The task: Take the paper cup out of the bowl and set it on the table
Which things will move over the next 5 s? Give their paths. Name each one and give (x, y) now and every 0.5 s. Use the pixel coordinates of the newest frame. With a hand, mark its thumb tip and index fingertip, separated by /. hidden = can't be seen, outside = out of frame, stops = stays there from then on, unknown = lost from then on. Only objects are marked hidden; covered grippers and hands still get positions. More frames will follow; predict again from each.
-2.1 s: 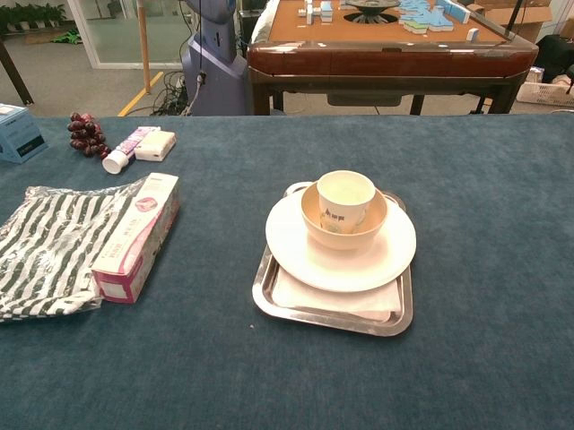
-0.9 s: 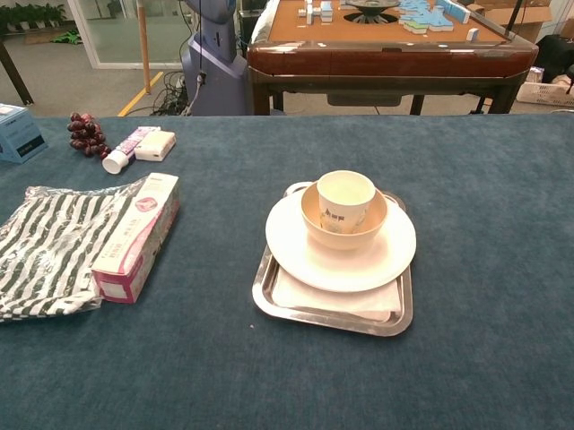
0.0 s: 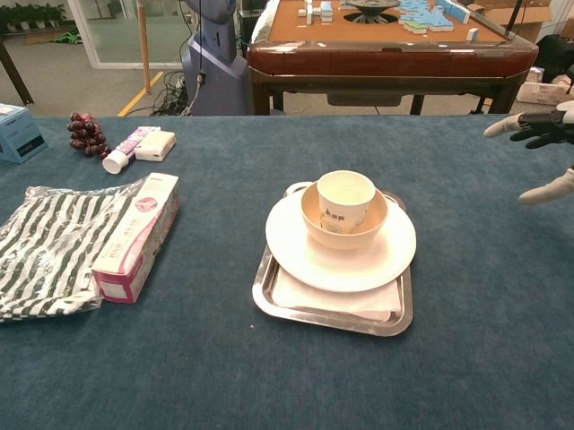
white printed paper cup: (344, 207) (344, 207) (344, 207) (344, 207) (344, 207) (344, 207) (345, 208) (346, 205) (351, 184) (372, 154) (426, 140)
five-fingered robot hand: (521, 199)/(486, 134) (474, 219)/(437, 156) (441, 221)/(405, 159) (413, 220)/(379, 166) (391, 218)/(360, 172) (372, 215)/(344, 174) (358, 216)/(340, 179) (355, 210)/(343, 177) (361, 188)/(348, 153) (383, 159)/(368, 121) (441, 145)/(420, 102)

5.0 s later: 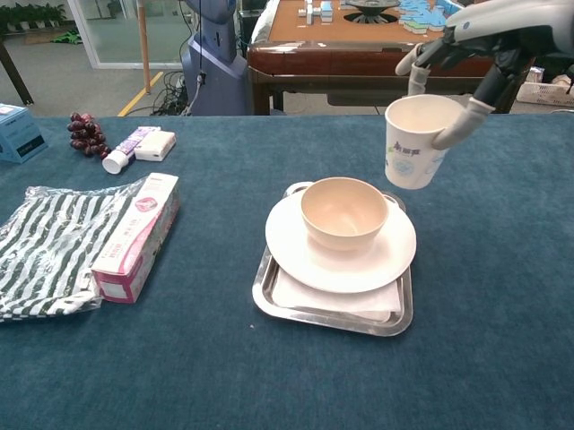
white printed paper cup: (421, 140) (501, 143) (562, 191) (572, 232) (568, 250) (556, 261) stops
five-fingered robot hand: (435, 144)/(415, 102) (521, 149)/(494, 101) (565, 199)/(561, 148) (572, 245)/(572, 193) (572, 266)/(568, 215) (572, 276)/(550, 223) (572, 264)/(533, 196) (572, 204)/(561, 143) outside outside outside

